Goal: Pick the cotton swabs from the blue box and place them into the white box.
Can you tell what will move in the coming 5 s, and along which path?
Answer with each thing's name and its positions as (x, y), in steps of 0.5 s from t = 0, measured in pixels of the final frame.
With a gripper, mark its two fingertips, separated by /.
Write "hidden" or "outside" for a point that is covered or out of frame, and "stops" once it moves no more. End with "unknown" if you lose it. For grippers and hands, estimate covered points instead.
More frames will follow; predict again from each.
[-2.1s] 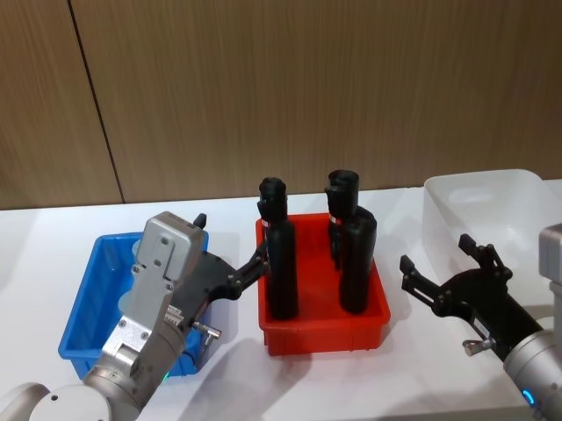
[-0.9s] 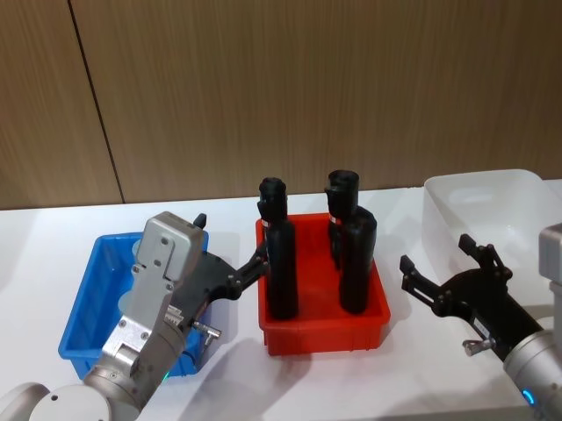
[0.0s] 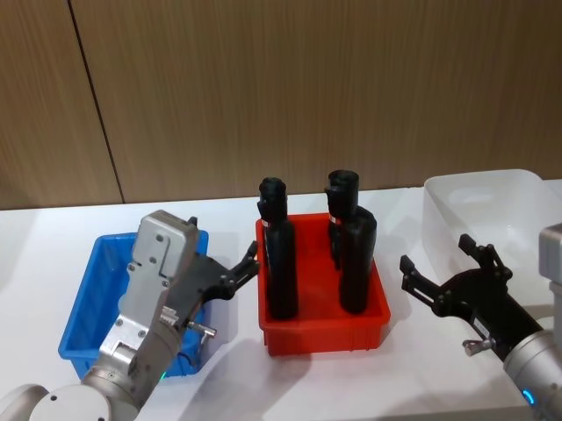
cotton swab jar with blue lid: (140, 317) hidden hidden (140, 317) (140, 317) (140, 317) (140, 317) (143, 316) (147, 310) (155, 284) (182, 253)
robot's left gripper: (193, 227)/(251, 251) (155, 246)/(213, 259) (122, 270)/(178, 275) (109, 297)/(163, 298) (98, 310)/(152, 312) (97, 313)/(150, 315) (105, 308)/(157, 312) (118, 306)/(166, 309) (128, 305)/(162, 309) (133, 274)/(168, 281) (161, 235)/(196, 246)

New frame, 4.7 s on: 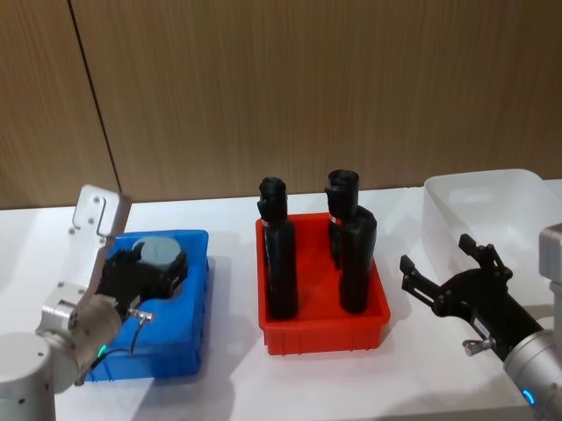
cotton swab jar with blue lid: (162, 268) (195, 244) (228, 230) (254, 223) (261, 221) stops
robot's left gripper: (142, 257)/(177, 266) (174, 227)/(209, 239) (208, 211)/(241, 225) (235, 202)/(266, 216) (243, 199)/(274, 214) stops
robot's right gripper: (404, 259)/(460, 239) (404, 259)/(460, 239) (404, 259)/(460, 239) (404, 259)/(460, 239) (402, 260)/(458, 239) (385, 273)/(435, 246) (360, 284)/(405, 251) (334, 283)/(375, 248) (305, 280)/(344, 244) (282, 274)/(319, 237) (269, 264)/(306, 229)

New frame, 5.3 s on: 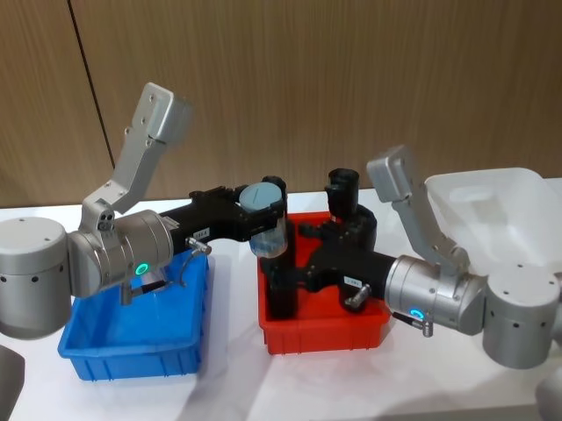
cotton swab jar with blue lid: (264, 220) (264, 220) (264, 220) (263, 221) (263, 221) (263, 220) (274, 218) (296, 212) (360, 192) (423, 172) (487, 166)
robot's right gripper: (260, 262)/(297, 227) (250, 257)/(287, 223) (242, 252)/(279, 218) (241, 246)/(269, 221) (241, 242)/(265, 221) (239, 241)/(263, 220) (241, 239)/(265, 218) (271, 232)/(296, 214) (329, 211)/(355, 196) (399, 186)/(428, 174) (467, 178)/(499, 169)

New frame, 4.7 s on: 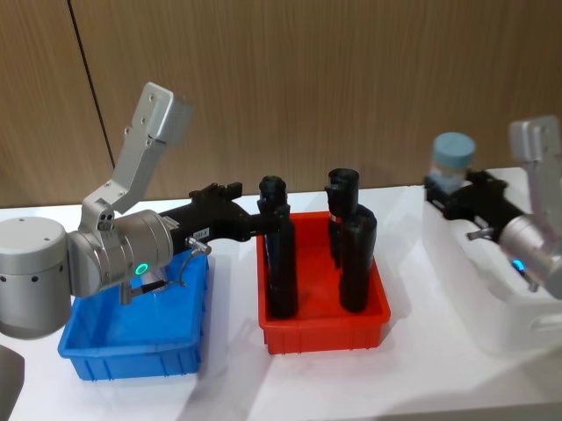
cotton swab jar with blue lid: (451, 164) (510, 168) (508, 246) (505, 245) (501, 243) stops
robot's left gripper: (239, 195)/(284, 217) (239, 194)/(284, 217) (239, 194)/(284, 217) (239, 194)/(284, 217) (239, 195)/(284, 217) (234, 198)/(280, 222) (219, 209)/(269, 235) (207, 219)/(262, 246) (202, 224)/(259, 250) stops
robot's right gripper: (426, 179)/(456, 169) (484, 183)/(516, 175) (499, 191)/(543, 182) (503, 190)/(553, 180) (505, 187)/(555, 178) (497, 192)/(548, 182) (471, 209)/(522, 196) (443, 230)/(495, 213) (414, 251)/(469, 232) (404, 259)/(460, 239) (404, 259)/(460, 238)

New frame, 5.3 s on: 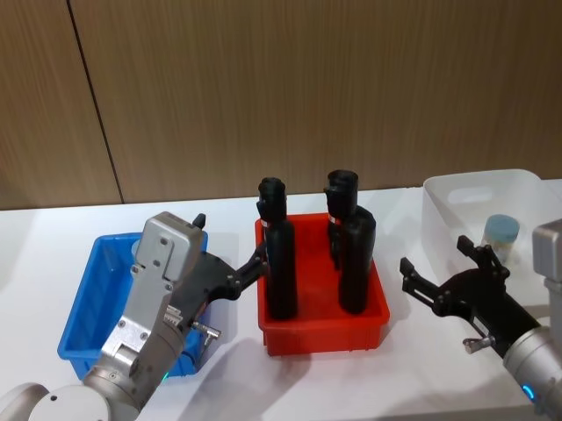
black folded umbrella: (357, 260) (357, 260) (357, 260) (358, 260) (357, 260) (357, 260) (357, 260) (357, 252) (357, 232) (357, 213) (387, 172)
robot's right gripper: (404, 261)/(459, 240) (397, 266)/(446, 241) (383, 258)/(426, 233) (368, 250)/(406, 225) (356, 247)/(392, 222) (347, 242)/(381, 218) (338, 237)/(371, 213) (331, 234)/(359, 214) (331, 223)/(348, 210) (333, 186)/(351, 172) (364, 131)/(386, 118)

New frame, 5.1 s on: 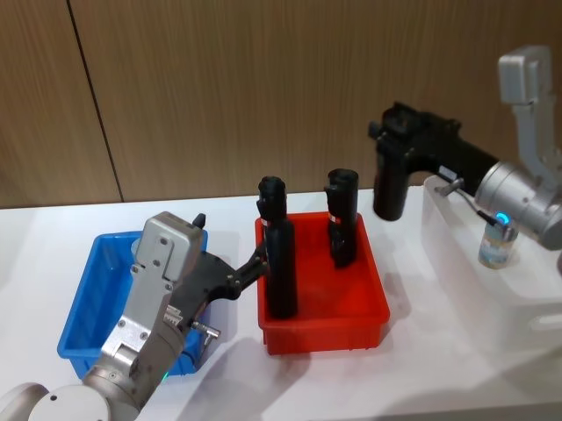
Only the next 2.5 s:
black folded umbrella: (394, 162) (453, 155) (512, 173) (525, 218) (538, 262) (536, 262)
robot's right gripper: (373, 124)/(396, 111) (434, 109)/(459, 97) (488, 131)/(514, 122) (508, 152)/(545, 142) (510, 155)/(560, 143) (512, 156)/outside

